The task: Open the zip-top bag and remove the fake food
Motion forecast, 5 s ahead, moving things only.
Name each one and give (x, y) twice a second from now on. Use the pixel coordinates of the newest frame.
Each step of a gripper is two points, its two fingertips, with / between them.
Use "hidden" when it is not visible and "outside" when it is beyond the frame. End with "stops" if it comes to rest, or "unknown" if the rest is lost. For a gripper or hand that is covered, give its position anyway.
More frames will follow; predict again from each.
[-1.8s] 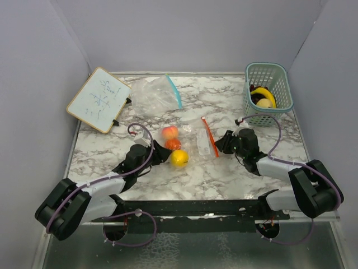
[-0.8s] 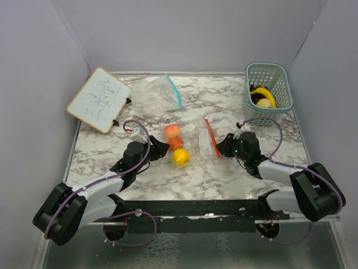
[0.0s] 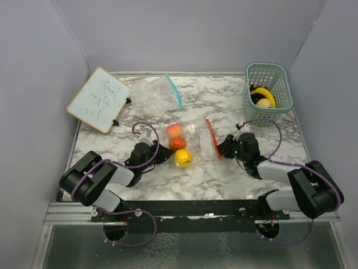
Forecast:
pink fake peach: (175, 131) (180, 128) (180, 128) (180, 128) (184, 131) (188, 132) (209, 143) (207, 141) (208, 140) (208, 140) (206, 136)
red-orange fake fruit: (178, 143) (180, 141) (180, 141) (179, 141) (180, 142) (182, 143) (196, 148) (196, 148) (197, 148) stops
robot's right gripper: (216, 147)/(219, 147) (217, 142)/(220, 142) (219, 140)/(222, 141) (210, 144)/(212, 144) (204, 149)/(206, 149) (202, 158)/(203, 158) (202, 151)/(204, 150) (208, 137)/(214, 134) (219, 143)/(223, 143) (211, 150)/(221, 146) (204, 144)/(216, 137)

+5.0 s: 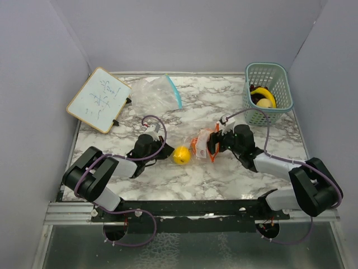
clear zip-top bag with red zipper: (193, 143) (194, 141) (194, 138) (195, 137) (196, 136) (197, 137) (199, 139) (200, 141) (201, 142) stops
pink fake peach: (206, 136) (203, 134) (200, 130) (209, 129) (223, 121) (253, 98) (261, 93) (258, 91) stops
red-orange fake fruit: (198, 145) (194, 142) (189, 140) (189, 140) (189, 138) (190, 139) (192, 141) (194, 143) (196, 143) (197, 143) (199, 141)
round yellow fake fruit: (181, 155) (184, 155) (185, 154) (185, 154) (186, 153) (187, 154) (190, 156) (191, 158) (193, 159) (193, 159) (194, 156)
robot's left gripper: (174, 149)/(175, 149) (176, 149)/(176, 149) (177, 151)/(177, 151) (177, 151)/(177, 151) (176, 149)/(176, 149) (177, 150)/(177, 150) (180, 153)/(180, 153) (182, 154)/(182, 154) (183, 154)/(183, 154) (183, 153)/(183, 153) (184, 151)/(184, 151)
robot's right gripper: (204, 144)/(216, 137) (201, 140)/(216, 133) (193, 135)/(206, 126) (198, 130)/(210, 124) (214, 122)/(229, 119) (245, 97)/(262, 100) (262, 84)/(282, 90) (248, 92)/(268, 93) (223, 118)/(236, 115) (226, 131)/(229, 130) (218, 142)/(221, 141)

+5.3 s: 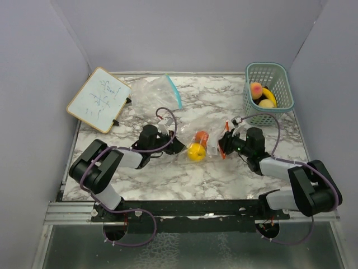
clear zip-top bag with red zipper: (204, 140) (205, 139) (202, 138) (198, 138) stops
red-orange fake fruit: (201, 138) (205, 136) (203, 135) (199, 133) (201, 131) (209, 132) (221, 123) (241, 106) (259, 101) stops
round yellow fake fruit: (196, 152) (197, 149) (196, 149) (194, 150) (194, 151) (194, 151) (193, 148) stops
robot's left gripper: (187, 147)/(187, 147) (187, 147)/(187, 147) (185, 151)/(185, 151) (186, 150)/(187, 150) (186, 151)/(186, 151) (186, 151)/(186, 151) (180, 147)/(180, 147) stops
robot's right gripper: (211, 144)/(214, 143) (206, 145)/(213, 142) (205, 140)/(216, 135) (196, 139)/(210, 133) (196, 136)/(207, 131) (201, 134)/(212, 130) (214, 128)/(227, 126) (235, 106)/(250, 107) (262, 98)/(278, 104) (262, 95)/(283, 101) (235, 105)/(253, 104)

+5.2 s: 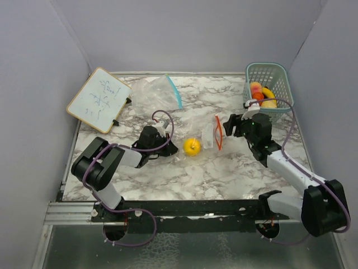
robot's left gripper: (178, 150)/(179, 150) (178, 150)/(178, 150) (178, 149)/(178, 149) (178, 149)/(178, 149) (177, 149)/(177, 149) (173, 139)/(174, 139) (172, 137)/(174, 137) (175, 145)/(179, 145) (180, 153)/(180, 153) (183, 150)/(183, 150) (183, 150)/(183, 150)
robot's right gripper: (224, 123)/(237, 121) (220, 133)/(226, 132) (206, 142)/(212, 139) (201, 136)/(207, 131) (203, 138)/(209, 134) (210, 131)/(218, 128) (222, 135)/(229, 136) (219, 139)/(226, 139) (218, 135)/(225, 135) (223, 130)/(225, 130) (215, 137)/(216, 137)

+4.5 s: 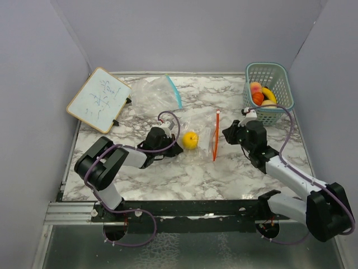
clear zip-top bag with red zipper: (197, 136) (197, 137) (197, 137) (198, 137) (198, 137) (197, 136) (195, 137) (192, 140) (190, 138) (190, 136) (193, 136)
round yellow fake fruit: (190, 140) (190, 140) (191, 140) (191, 140) (191, 140) (190, 140) (188, 141) (187, 140) (187, 138) (188, 134) (207, 118)
robot's right gripper: (223, 131)/(225, 131) (215, 137)/(216, 137) (214, 135)/(215, 135) (214, 137)/(215, 136) (215, 141)/(216, 141) (208, 142)/(209, 142) (196, 142)/(199, 140) (186, 146)/(196, 137) (180, 145)/(190, 135) (183, 142)/(192, 134) (197, 136)/(210, 129)

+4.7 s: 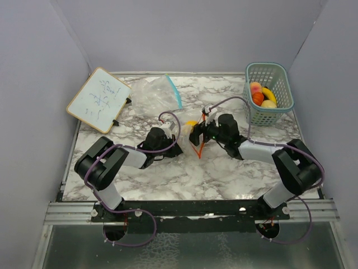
clear zip-top bag with red zipper: (191, 136) (194, 136) (196, 136) (195, 137) (195, 137) (195, 137) (185, 141) (166, 147) (158, 146) stops
round yellow fake fruit: (192, 128) (220, 108) (247, 89) (266, 86) (270, 89) stops
robot's left gripper: (183, 151)/(183, 151) (185, 150)/(185, 150) (186, 150)/(186, 150) (184, 152)/(184, 152) (180, 151)/(185, 152) (176, 134)/(190, 137) (161, 134)/(178, 134) (155, 130)/(172, 129) (153, 136)/(170, 135) (155, 136)/(172, 135) (156, 136)/(173, 135)
robot's right gripper: (186, 136)/(197, 128) (208, 129)/(222, 123) (241, 90)/(258, 91) (262, 80)/(279, 86) (265, 80)/(285, 86) (223, 96)/(243, 93) (192, 137)/(205, 131) (174, 139)/(178, 137) (174, 122)/(183, 117) (216, 112)/(236, 111) (221, 120)/(240, 120)

